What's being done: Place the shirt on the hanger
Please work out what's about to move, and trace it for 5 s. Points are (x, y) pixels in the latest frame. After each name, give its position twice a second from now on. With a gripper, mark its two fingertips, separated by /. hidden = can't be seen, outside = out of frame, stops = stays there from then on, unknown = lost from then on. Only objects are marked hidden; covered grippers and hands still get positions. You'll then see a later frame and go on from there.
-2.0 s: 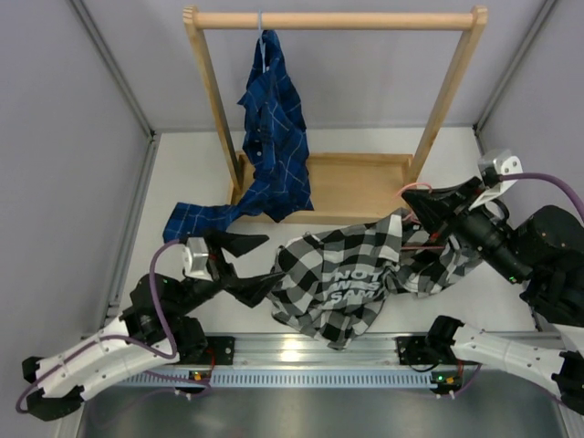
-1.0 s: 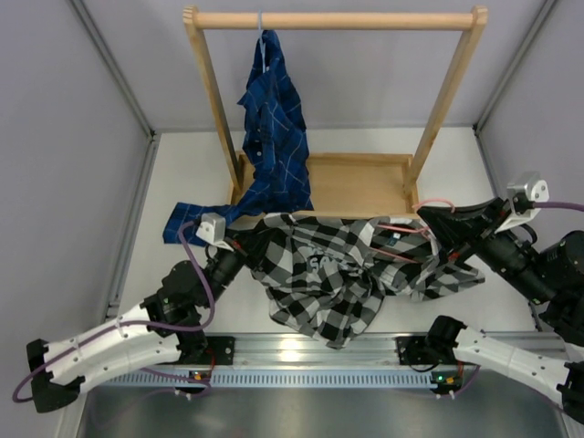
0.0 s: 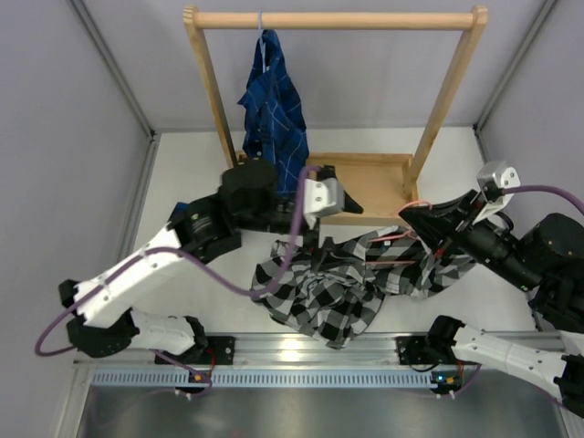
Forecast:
black and white checkered shirt: (349, 281) (348, 284) (347, 286) (346, 287) (342, 288) (340, 291) (339, 291) (342, 287) (357, 274) (394, 218) (414, 180)
pink hanger: (406, 246) (402, 254) (399, 259) (391, 261) (371, 263) (362, 265) (364, 263) (367, 255) (392, 236) (442, 168) (445, 129)
robot's left gripper: (362, 213)/(363, 260) (356, 241)/(353, 275) (364, 253)/(363, 262) (357, 257)/(357, 259) (343, 260)/(343, 262) (339, 264)/(338, 266) (341, 263)/(341, 265) (344, 250)/(344, 252) (320, 185)/(339, 222) (227, 190)/(265, 203) (216, 226)/(250, 240)
robot's right gripper: (399, 210)/(400, 209) (393, 223)/(394, 222) (386, 226)/(387, 225) (385, 233)/(393, 219) (434, 282)/(452, 242) (399, 301)/(403, 266) (382, 280)/(383, 271) (385, 266)/(385, 264) (403, 257)/(403, 255) (455, 198)/(457, 197) (477, 121)/(480, 120)

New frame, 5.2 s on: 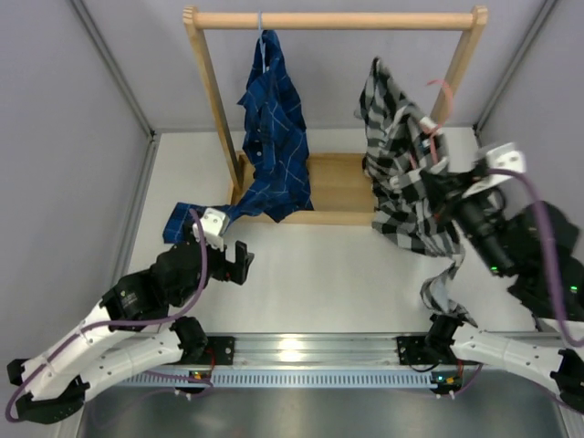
black and white checkered shirt: (412, 183) (390, 190) (382, 166) (381, 163) (381, 165) stops
pink hanger: (423, 137) (376, 130) (384, 76) (388, 70) (387, 73) (384, 81) stops
robot's left gripper: (218, 241)/(251, 254) (193, 229)/(227, 228) (182, 227)/(217, 224) (184, 227)/(218, 224) (181, 227)/(215, 223) (154, 231)/(189, 218) (159, 236)/(194, 225) (164, 233)/(198, 223) stops
robot's right gripper: (419, 170)/(421, 169) (375, 154)/(377, 154) (373, 101)/(374, 101) (375, 94)/(377, 94) (370, 103)/(372, 103) (386, 120)/(423, 118) (431, 209)/(475, 208) (437, 217)/(480, 219) stops

